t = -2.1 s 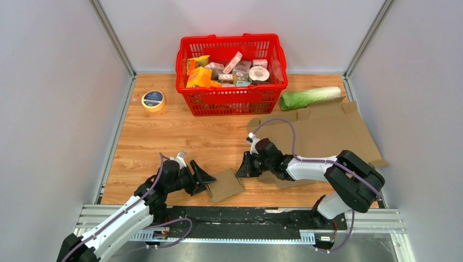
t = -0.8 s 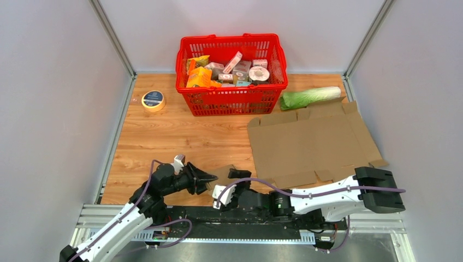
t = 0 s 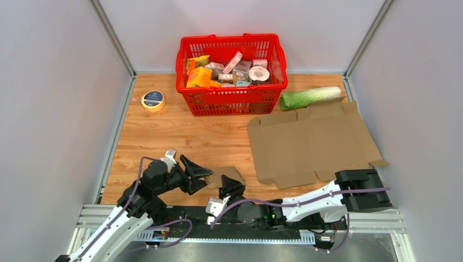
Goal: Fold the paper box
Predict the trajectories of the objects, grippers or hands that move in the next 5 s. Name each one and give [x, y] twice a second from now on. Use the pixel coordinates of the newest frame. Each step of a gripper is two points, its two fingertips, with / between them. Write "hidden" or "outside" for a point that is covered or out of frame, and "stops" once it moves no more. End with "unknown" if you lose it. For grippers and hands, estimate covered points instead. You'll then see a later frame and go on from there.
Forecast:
small brown cardboard box: [225, 178] [231, 180] [237, 182] [240, 182] [240, 181] [240, 181] [240, 181] [240, 182] [239, 183] stops
robot's left gripper: [208, 181]/[212, 171] [191, 166]/[199, 164] [208, 162]/[213, 162] [216, 162]/[220, 163] [221, 163]/[225, 165] [219, 160]/[221, 160] [226, 164]/[226, 164] [229, 166]/[229, 166] [219, 163]/[222, 164] [221, 167]/[224, 168] [224, 167]/[224, 167]
robot's right gripper: [220, 182]/[222, 177] [226, 171]/[228, 166] [232, 186]/[237, 177] [239, 185]/[242, 180] [238, 185]/[240, 181] [237, 185]/[240, 181] [237, 186]/[240, 181] [239, 187]/[241, 182] [236, 187]/[238, 182] stops

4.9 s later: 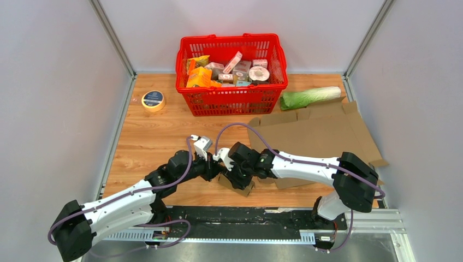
small brown cardboard box: [237, 184] [235, 184] [234, 183] [233, 183] [232, 182] [231, 182] [231, 182] [231, 182] [231, 185] [231, 191] [229, 193]
robot's left gripper: [224, 167]/[224, 167] [224, 167]/[224, 167] [221, 167]/[221, 167] [219, 168]/[219, 168] [218, 169]/[218, 169] [218, 170]/[218, 170] [218, 171]/[218, 171] [218, 171]/[218, 171] [218, 172]/[218, 172] [219, 176]/[219, 176] [217, 178]/[217, 178]
robot's right gripper: [234, 187]/[236, 182] [234, 186]/[236, 182] [231, 184]/[234, 180] [231, 184]/[234, 179] [228, 183]/[238, 171] [246, 178]/[257, 175] [248, 180]/[251, 179] [249, 180]/[249, 180] [249, 180]/[249, 180] [249, 186]/[250, 186] [236, 183]/[253, 172]

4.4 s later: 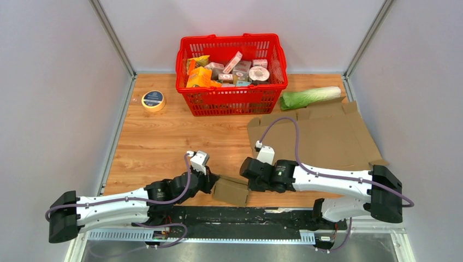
small brown cardboard box: [231, 190] [229, 192] [228, 194] [225, 195] [221, 194] [217, 192] stops
robot's left gripper: [219, 176]/[219, 176] [217, 178]/[217, 178] [216, 178]/[216, 178] [216, 178]/[216, 178] [206, 174]/[211, 176] [192, 175]/[200, 174] [190, 173]/[203, 167] [196, 176]/[208, 167] [201, 178]/[210, 170] [204, 177]/[208, 173] [206, 177]/[207, 176]
robot's right gripper: [250, 185]/[250, 185] [237, 182]/[255, 175] [230, 199]/[239, 181] [229, 197]/[233, 187] [222, 192]/[226, 183] [220, 189]/[224, 180] [220, 188]/[224, 180] [220, 188]/[224, 179] [220, 188]/[224, 179] [221, 187]/[224, 178] [230, 185]/[244, 171]

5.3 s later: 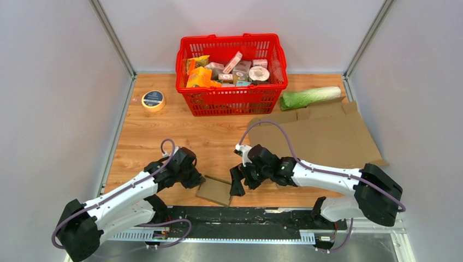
robot's left gripper: [202, 181]/[204, 179] [195, 188]/[195, 188] [207, 200]/[207, 200] [208, 202]/[208, 202] [200, 190]/[201, 190] [200, 188]/[200, 188] [193, 188]/[198, 184] [197, 186]/[206, 181] [202, 185]/[206, 183] [205, 184]/[206, 183] [203, 182]/[207, 179]
robot's right gripper: [230, 193]/[244, 184] [233, 168]/[234, 168] [231, 178]/[231, 178] [226, 184]/[226, 184] [225, 168]/[225, 168] [216, 174]/[216, 174] [224, 169]/[232, 162] [224, 181]/[233, 176] [223, 178]/[229, 176] [218, 180]/[226, 177] [219, 179]/[227, 176]

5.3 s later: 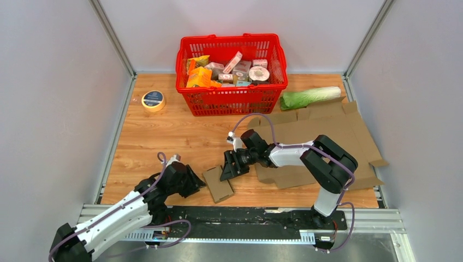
small brown cardboard box: [218, 185] [219, 184] [219, 184] [218, 184] [217, 183] [216, 184] [216, 183] [216, 183] [218, 183] [220, 179] [221, 175]
robot's left gripper: [199, 189]/[205, 184] [197, 187]/[205, 181] [201, 185]/[209, 179] [205, 182]/[207, 181] [205, 178]/[205, 178] [200, 182]/[205, 178] [202, 181]/[204, 180] [204, 180]/[204, 180] [204, 180]/[205, 179] [208, 183]/[212, 181] [204, 172]/[213, 166]
robot's right gripper: [220, 179]/[229, 177] [221, 179]/[229, 177] [221, 179]/[229, 177] [221, 179]/[229, 177] [218, 179]/[225, 179] [217, 181]/[224, 181] [217, 182]/[225, 181] [218, 180]/[226, 180] [219, 180]/[227, 180] [224, 181]/[229, 181] [222, 160]/[232, 161]

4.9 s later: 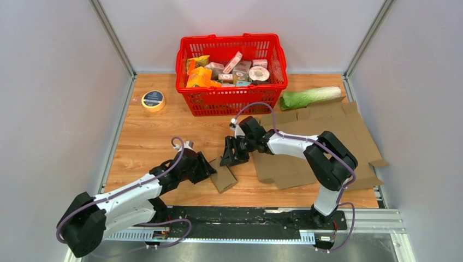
small brown cardboard box: [222, 175] [220, 174] [220, 174] [213, 160] [203, 136] [205, 137] [197, 138] [180, 141] [158, 139] [153, 140] [153, 140]
robot's left gripper: [208, 175]/[216, 171] [198, 176]/[207, 166] [204, 170]/[211, 162] [204, 155]/[206, 153] [193, 143]/[200, 141] [188, 149]/[199, 145] [195, 137]/[203, 133] [173, 146]/[179, 140] [142, 142]/[148, 136] [143, 124]/[155, 117] [225, 152]/[234, 157]
robot's right gripper: [221, 164]/[229, 164] [220, 153]/[229, 153] [218, 158]/[226, 158] [215, 147]/[219, 147] [212, 153]/[224, 146] [221, 153]/[234, 149] [206, 137]/[216, 136] [184, 139]/[192, 137] [155, 140]/[165, 137] [221, 141]/[241, 136] [331, 145]/[346, 163]

